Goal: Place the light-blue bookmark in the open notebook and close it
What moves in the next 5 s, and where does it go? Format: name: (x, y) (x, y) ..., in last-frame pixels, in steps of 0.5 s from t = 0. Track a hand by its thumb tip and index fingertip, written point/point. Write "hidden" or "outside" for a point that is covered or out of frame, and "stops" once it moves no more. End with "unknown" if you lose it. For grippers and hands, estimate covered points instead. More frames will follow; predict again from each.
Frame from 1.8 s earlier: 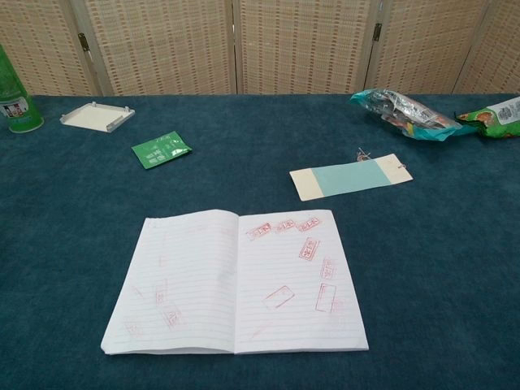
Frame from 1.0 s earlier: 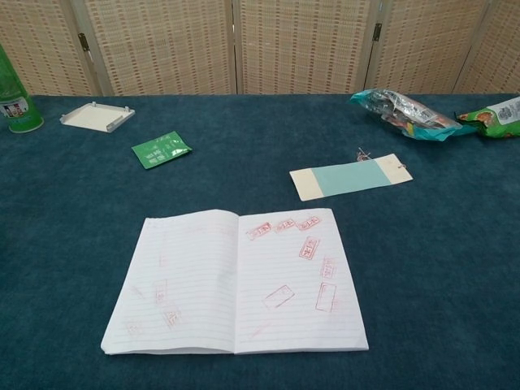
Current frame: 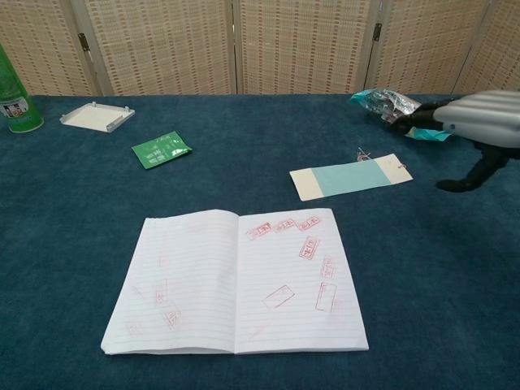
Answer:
light-blue bookmark with tassel: (351, 177) (351, 177) (351, 177) (351, 177) (350, 177) (351, 176) (346, 166) (300, 167) (258, 170) (251, 208) (267, 248)
right robot hand: (438, 185)/(392, 128) (387, 190)/(347, 145) (365, 194)/(330, 154) (364, 193)/(332, 159) (362, 190)/(335, 163) (363, 190)/(336, 163) (361, 180)/(333, 151) (323, 178)/(280, 153) (288, 178)/(232, 158) (283, 206)/(222, 197) (298, 236)/(236, 238)

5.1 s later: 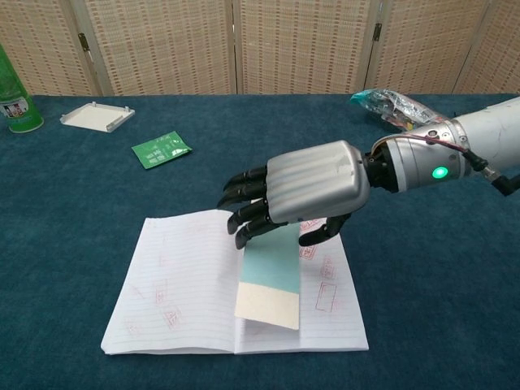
light-blue bookmark with tassel: (271, 255) (266, 271) (258, 272) (261, 274) (265, 273) (264, 279) stops
right robot hand: (301, 241)/(240, 246) (292, 257)/(233, 270) (284, 256)/(224, 271) (286, 258)/(228, 273) (289, 258)/(232, 272) (288, 256)/(213, 271) (273, 212)/(193, 206) (306, 170)/(235, 141) (367, 160)/(302, 118) (410, 155)/(345, 105) (466, 138)/(405, 80)

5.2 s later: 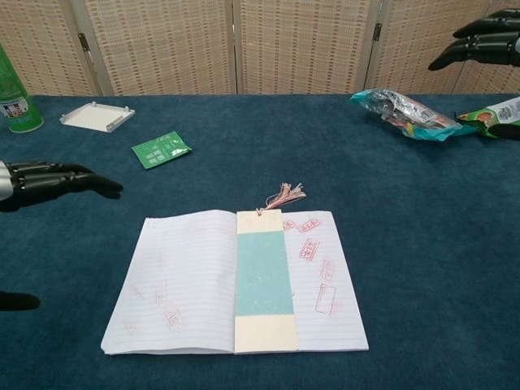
light-blue bookmark with tassel: (264, 279) (264, 279) (264, 279) (264, 278) (265, 277) (266, 274) (266, 270) (263, 262) (262, 261) (262, 261) hidden
lined notebook with yellow-white cover: (236, 283) (236, 283) (236, 283) (237, 282) (238, 281) (240, 278) (242, 271) (242, 253) (256, 247) (279, 254) (287, 270)
right robot hand: (490, 130)/(431, 68) (495, 128)/(439, 66) (502, 133)/(446, 70) (507, 131)/(452, 67) (515, 130)/(457, 65) (512, 129)/(459, 62) (511, 124)/(461, 57) (512, 117)/(463, 47) (518, 98)/(474, 25) outside (518, 73)/(496, 2)
left robot hand: (37, 302)/(121, 188) (75, 346)/(161, 236) (106, 356)/(183, 249) (123, 360)/(194, 257) (126, 353)/(194, 253) (133, 338)/(193, 256) (133, 312)/(189, 235) (140, 263)/(182, 181) (170, 246)/(214, 152) (227, 276)/(289, 180) (251, 304)/(323, 213)

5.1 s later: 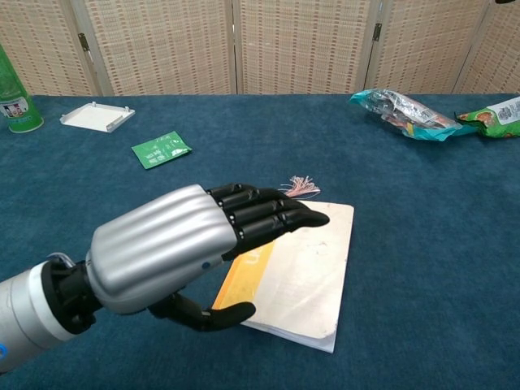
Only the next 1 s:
right robot hand: (518, 73)/(496, 2) (518, 117)/(478, 49) outside
left robot hand: (253, 309)/(327, 219) (160, 248)/(212, 160) outside

